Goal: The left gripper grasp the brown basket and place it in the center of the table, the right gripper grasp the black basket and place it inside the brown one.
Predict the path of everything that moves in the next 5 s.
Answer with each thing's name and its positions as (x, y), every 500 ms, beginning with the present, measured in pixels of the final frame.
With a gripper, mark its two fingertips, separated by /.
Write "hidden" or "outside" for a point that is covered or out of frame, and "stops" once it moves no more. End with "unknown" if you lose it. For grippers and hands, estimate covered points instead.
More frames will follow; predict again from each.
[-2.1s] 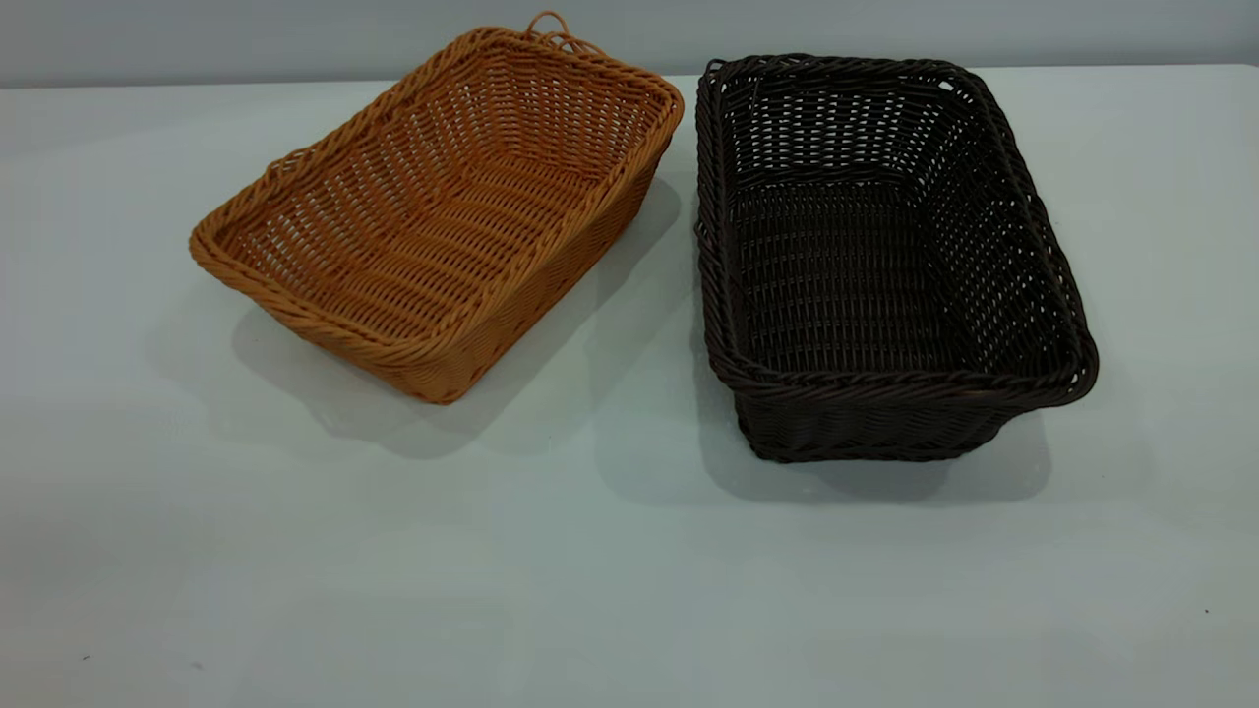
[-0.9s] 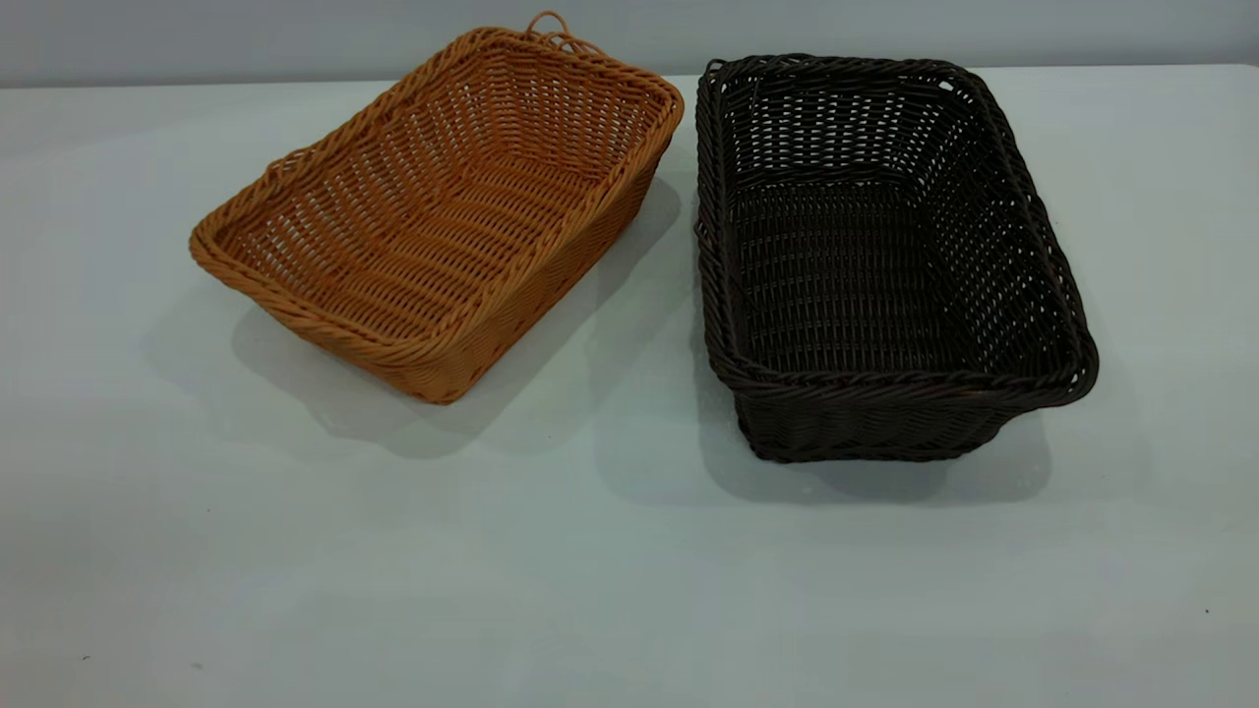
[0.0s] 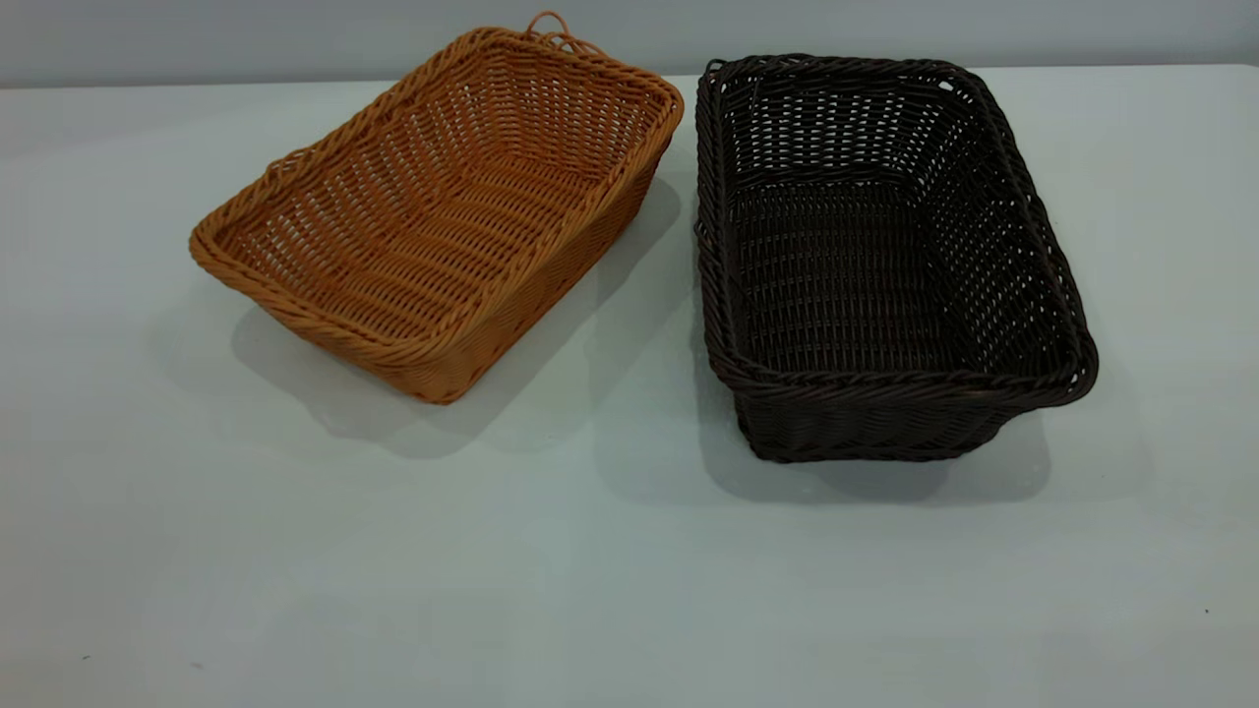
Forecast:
brown wicker basket: (445, 220) (445, 220) (445, 220) (445, 220) (447, 213) (457, 185) (431, 123) (404, 73) (396, 89) (480, 198) (643, 295)
black wicker basket: (881, 260) (881, 260) (881, 260) (881, 260) (881, 260) (881, 260) (879, 257) (876, 252) (875, 217) (1173, 18) (1197, 7)
robot's left gripper: outside outside outside (291, 48)/(353, 75) (365, 139)/(418, 164) (392, 158)/(401, 162) outside outside outside (471, 58)/(475, 66) (712, 192)/(711, 202)
robot's right gripper: outside outside outside outside outside (1085, 328)/(1189, 416) (889, 349)/(961, 443) (870, 369)/(920, 440) (994, 329)/(1001, 340) outside outside

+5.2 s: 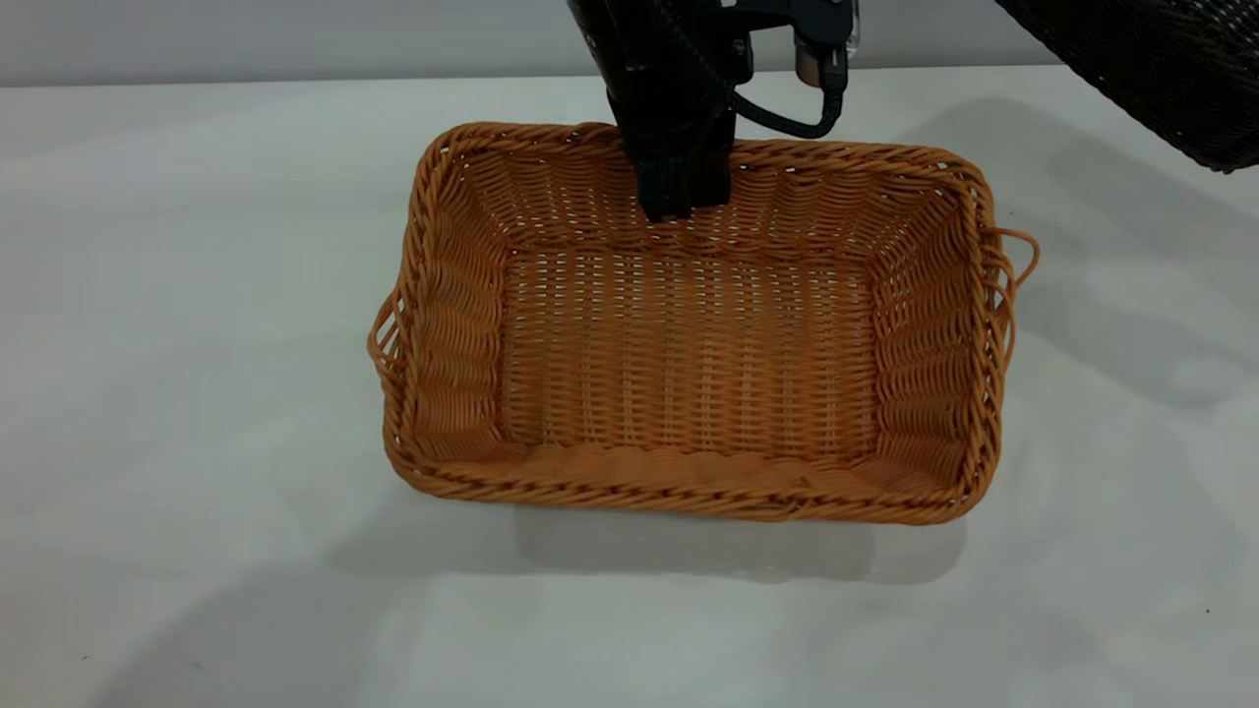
black wicker basket: (1200, 6) (1199, 4) (1045, 40) (774, 140) (695, 200) (698, 221) (700, 243) stops
robot's left gripper: (720, 196)/(720, 208) (720, 156)/(728, 220) outside/(458, 35) outside/(263, 24) outside/(257, 23) outside/(257, 23) outside/(255, 16) outside outside stops
robot's right gripper: outside outside outside (991, 133)/(1001, 144) (946, 155)/(958, 161) (923, 215)/(937, 221) (886, 183)/(965, 216) outside outside stops

